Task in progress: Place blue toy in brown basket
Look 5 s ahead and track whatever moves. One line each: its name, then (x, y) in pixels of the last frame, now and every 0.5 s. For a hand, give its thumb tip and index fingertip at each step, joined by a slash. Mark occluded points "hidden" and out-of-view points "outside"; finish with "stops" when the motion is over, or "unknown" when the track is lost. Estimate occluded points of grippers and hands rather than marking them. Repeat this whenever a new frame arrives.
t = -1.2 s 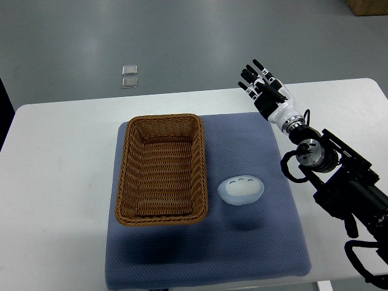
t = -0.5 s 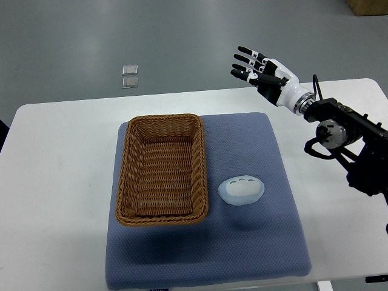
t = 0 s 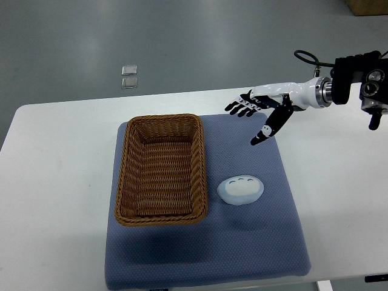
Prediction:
pale blue oval plush toy: (241, 190) (241, 190) (241, 190) (241, 190) (242, 189) (241, 160) (210, 134) (168, 146) (160, 162) (158, 168) (152, 173)
black and white five-fingered robot hand: (253, 143)/(226, 110) (257, 178)/(223, 148) (254, 196)/(222, 166) (254, 207)/(224, 177) (250, 206)/(229, 178) (246, 171)/(231, 146) (215, 144)/(202, 120) (173, 156)/(159, 133) (164, 174)/(151, 149) (165, 176)/(148, 151) (162, 175)/(139, 151)

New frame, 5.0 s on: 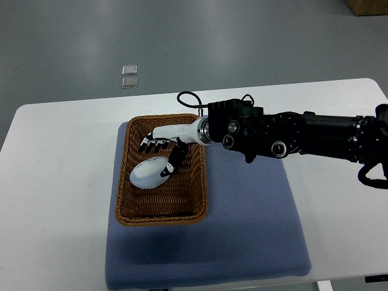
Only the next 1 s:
black and white five-fingered robot hand: (162, 175)/(139, 151) (162, 137)/(143, 108) (216, 89)/(200, 66)

